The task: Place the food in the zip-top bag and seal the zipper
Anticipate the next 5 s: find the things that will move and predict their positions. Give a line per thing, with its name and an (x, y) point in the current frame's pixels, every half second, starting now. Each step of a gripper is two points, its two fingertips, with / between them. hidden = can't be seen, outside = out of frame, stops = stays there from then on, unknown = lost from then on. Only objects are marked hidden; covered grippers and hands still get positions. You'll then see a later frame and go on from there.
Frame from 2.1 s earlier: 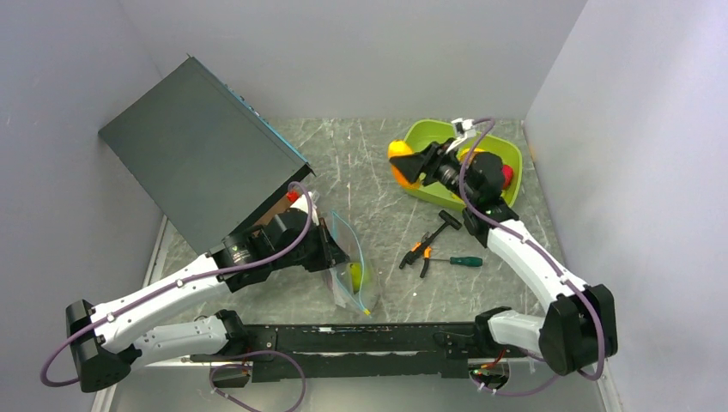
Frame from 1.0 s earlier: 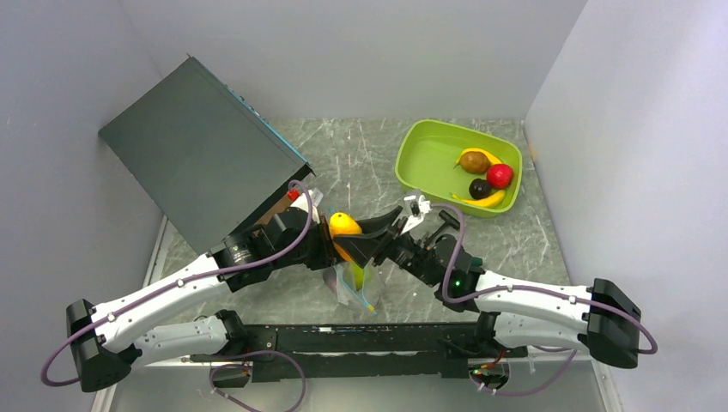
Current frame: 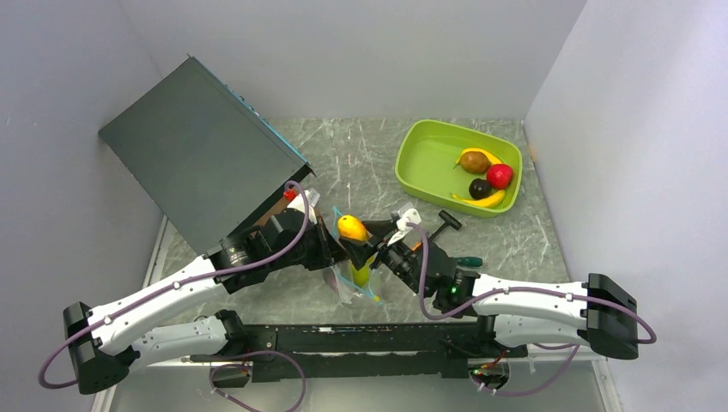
yellow-orange mango: (353, 230) (353, 239) (351, 266) (351, 272) (350, 273) (352, 274) (353, 275) stops
dark purple plum: (480, 188) (480, 188) (480, 188) (480, 188) hidden (480, 188) (480, 188) (478, 187) hidden (400, 166) (386, 203)
robot's right gripper: (340, 237)/(360, 222) (339, 236)/(364, 218) (349, 232)/(376, 213) (383, 191)/(414, 185) (440, 147)/(468, 162) (467, 167)/(492, 185) (473, 176)/(496, 194) (468, 180)/(483, 191) (463, 159)/(479, 172) (399, 159)/(419, 166) (375, 204)/(391, 199)

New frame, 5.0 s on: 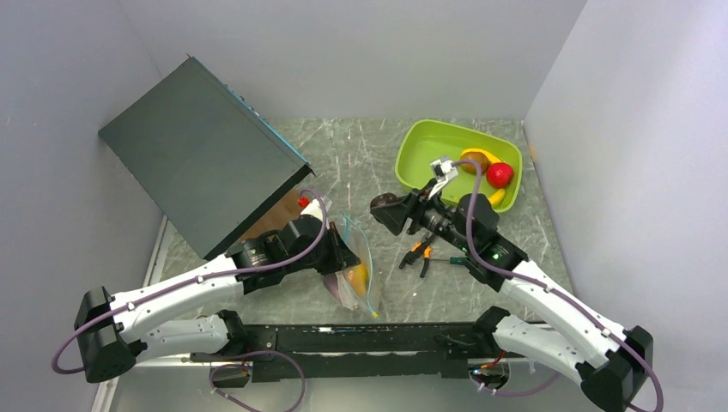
yellow-orange mango: (357, 278) (356, 279) (357, 275) (357, 273) (356, 275) (353, 275) (354, 272) (353, 273) (348, 283) (345, 274) (345, 269)
dark purple plum: (384, 207) (361, 243) (361, 247) (365, 245) (363, 249) (361, 256) (370, 253) (366, 250) (345, 256) (350, 273) hidden
robot's left gripper: (358, 260)/(358, 260) (358, 260)/(358, 260) (356, 260)/(356, 260) (357, 258)/(357, 258) (357, 258)/(357, 258) (349, 262)/(349, 262) (348, 261)/(348, 261) (348, 261)/(348, 261) (345, 265)/(345, 265) (337, 268)/(337, 268) (343, 261)/(343, 261)
robot's right gripper: (372, 209)/(386, 201) (347, 265)/(353, 246) (347, 257)/(358, 239) (358, 255)/(373, 239) (352, 263)/(361, 245) (346, 272)/(356, 254) (366, 254)/(384, 241) (357, 261)/(373, 245) (332, 272)/(339, 252) (341, 288)/(348, 266) (345, 270)/(360, 251)

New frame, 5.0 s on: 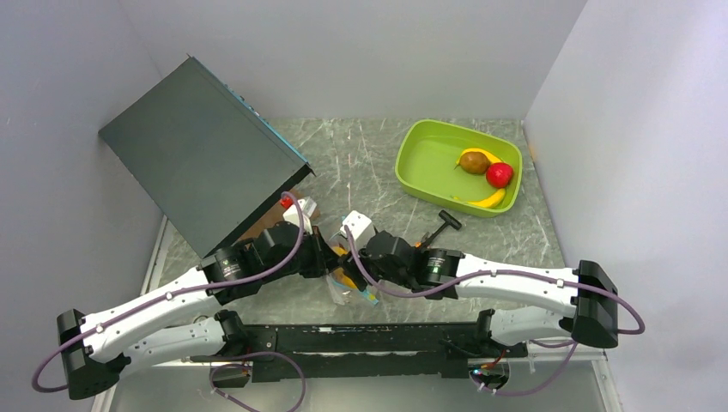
clear zip-top bag: (350, 267) (348, 263) (348, 262) (348, 262) (340, 249) (339, 256) (337, 260) (337, 266) stops
robot's left gripper: (343, 261)/(343, 261) (342, 261)/(342, 261) (341, 260)/(341, 260) (341, 258)/(341, 258) (323, 247)/(323, 247) (332, 254)/(332, 254) (333, 256)/(333, 256) (339, 263)/(339, 263) (346, 259)/(346, 259) stops
robot's right gripper: (346, 270)/(361, 251) (339, 272)/(360, 246) (350, 248)/(374, 230) (355, 250)/(357, 248) (361, 219)/(362, 218) (345, 230)/(357, 222) (393, 156)/(420, 154) (447, 145)/(475, 158) (458, 160)/(486, 169) (458, 163)/(484, 168) (467, 163)/(470, 164)

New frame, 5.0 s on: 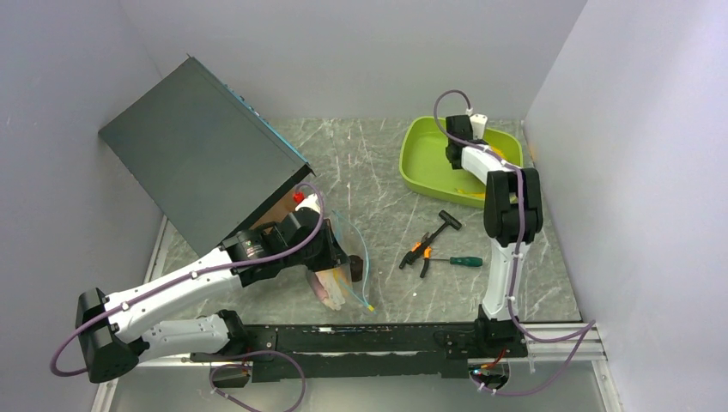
red apple: hidden hidden (490, 174) (476, 174) (469, 172) (469, 176) (464, 175) (460, 176) (407, 153) (371, 212) (358, 255)
robot's right gripper: (467, 164)/(470, 165) (457, 145)/(478, 151) (466, 149)/(494, 156) (463, 155)/(485, 159) (468, 152)/(474, 153) (457, 141)/(479, 147) (453, 166)/(479, 175) (451, 171)/(471, 178) (397, 151)/(418, 153) (365, 217)/(382, 208) (356, 266)/(364, 243)

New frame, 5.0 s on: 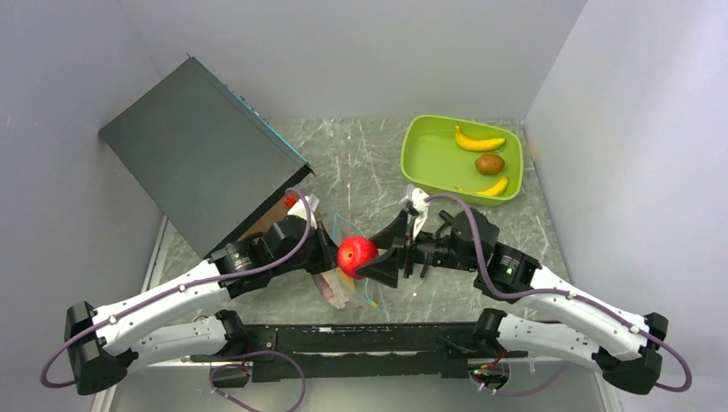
red apple: (357, 256) (345, 262) (346, 257) (348, 253) (349, 248) (345, 250) (342, 253) stops
robot's left gripper: (348, 258)/(348, 258) (338, 258)/(338, 258) (339, 258)/(339, 258) (340, 258)/(340, 258) (337, 258)/(337, 258) (333, 258)/(333, 258) (334, 258)/(334, 258) (332, 259)/(332, 259) (331, 261)/(331, 261) (337, 262)/(337, 262) (337, 263)/(337, 263)
robot's right gripper: (356, 266)/(364, 243) (341, 272)/(353, 249) (351, 264)/(368, 245) (347, 254)/(371, 231) (346, 252)/(373, 227) (355, 259)/(376, 242) (362, 252)/(367, 248) (363, 219)/(382, 208) (426, 151)/(449, 159) (475, 152)/(496, 172) (480, 159)/(495, 175)

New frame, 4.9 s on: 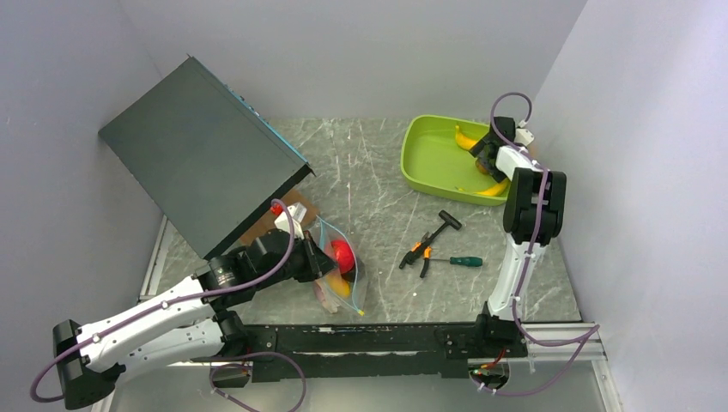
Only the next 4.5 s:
brown kiwi: (489, 164) (485, 166) (456, 149) (382, 179) (355, 225) (348, 248) (349, 250) (349, 262) (348, 270) (346, 274)
robot's right gripper: (478, 158)/(495, 176) (477, 163)/(488, 174) (448, 148)/(463, 157) (376, 188)/(393, 187) (355, 241)/(364, 229) (347, 265)/(356, 255) (346, 266)/(361, 258) (343, 273)/(365, 258) (351, 284)/(373, 264) (355, 311)/(367, 295)

